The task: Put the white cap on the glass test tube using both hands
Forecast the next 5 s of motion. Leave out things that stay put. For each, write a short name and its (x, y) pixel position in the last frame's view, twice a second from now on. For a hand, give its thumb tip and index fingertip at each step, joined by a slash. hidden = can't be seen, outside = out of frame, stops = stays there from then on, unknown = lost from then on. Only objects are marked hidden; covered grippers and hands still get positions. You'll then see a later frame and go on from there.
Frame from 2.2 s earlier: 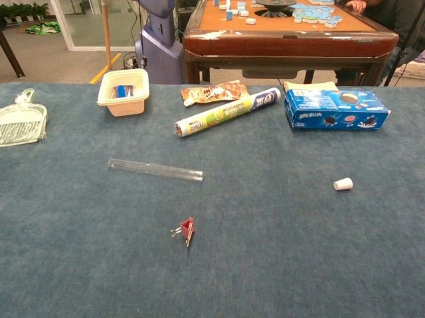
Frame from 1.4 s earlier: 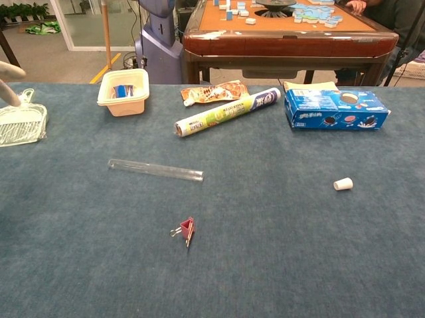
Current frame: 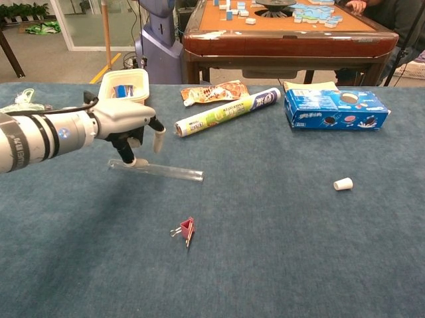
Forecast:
glass test tube: (156, 170) (156, 170) (156, 170) (156, 170) (158, 168) (134, 135) (115, 124) (105, 124) (103, 129) stops
white cap: (343, 184) (343, 184) (343, 184) (343, 184) (343, 184) (343, 184) (343, 184) (343, 184) (339, 184) (332, 183) (333, 183)
left robot hand: (147, 162)/(157, 152) (156, 172)/(164, 161) (158, 175)/(163, 165) (158, 175)/(161, 166) (160, 174)/(162, 164) (134, 143)/(138, 130) (114, 131)/(118, 119) (104, 132)/(108, 119) (103, 136)/(107, 124) stops
right robot hand: outside outside outside outside outside outside outside (386, 172)/(361, 181) (370, 175)/(347, 183) (358, 170)/(335, 171) (357, 168)/(336, 153)

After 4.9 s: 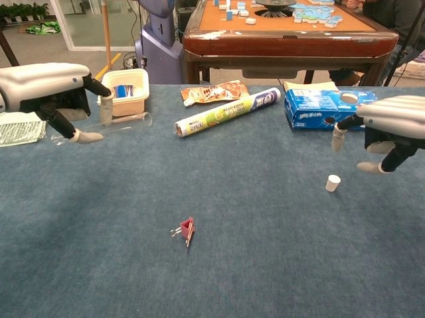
glass test tube: (102, 129) (102, 133) (102, 134) (101, 134) (100, 134) (105, 131) (132, 122) (162, 117) (173, 112) (176, 111) (177, 111)
white cap: (333, 183) (333, 183) (333, 183) (332, 183) (332, 179) (325, 157) (288, 79) (244, 57) (228, 61) (225, 64) (222, 69)
left robot hand: (102, 137)/(106, 125) (103, 140)/(106, 128) (102, 142)/(106, 129) (101, 142)/(105, 129) (101, 141)/(104, 129) (106, 138)/(109, 127) (132, 130)/(135, 119) (162, 125)/(162, 115) (174, 121)/(173, 111) (178, 119)/(177, 109) (180, 117)/(180, 108)
right robot hand: (359, 166)/(336, 150) (347, 185)/(336, 170) (340, 189)/(330, 175) (335, 189)/(325, 176) (332, 184)/(325, 174) (323, 162)/(320, 152) (287, 84)/(284, 71) (243, 64)/(240, 51) (226, 68)/(225, 55) (224, 70)/(221, 58) (220, 76)/(218, 63)

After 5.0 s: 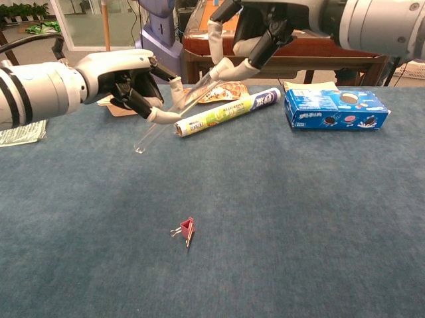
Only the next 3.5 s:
glass test tube: (177, 111) (174, 113) (172, 110) (154, 143) (158, 172) (166, 182) (169, 178) (169, 178)
white cap: (222, 69) (223, 75) (232, 95) (210, 143) (210, 178) (216, 188) (218, 184) (218, 184)
left robot hand: (180, 117)/(180, 108) (179, 118)/(179, 108) (175, 118)/(177, 107) (157, 149)/(160, 138) (162, 178)/(164, 167) (167, 185)/(175, 169) (120, 158)/(137, 133) (9, 110)/(25, 81)
right robot hand: (220, 76)/(218, 63) (217, 80)/(214, 65) (212, 86)/(201, 60) (275, 57)/(263, 26) (340, 53)/(328, 23) (371, 57)/(358, 27) (384, 59)/(372, 28) outside

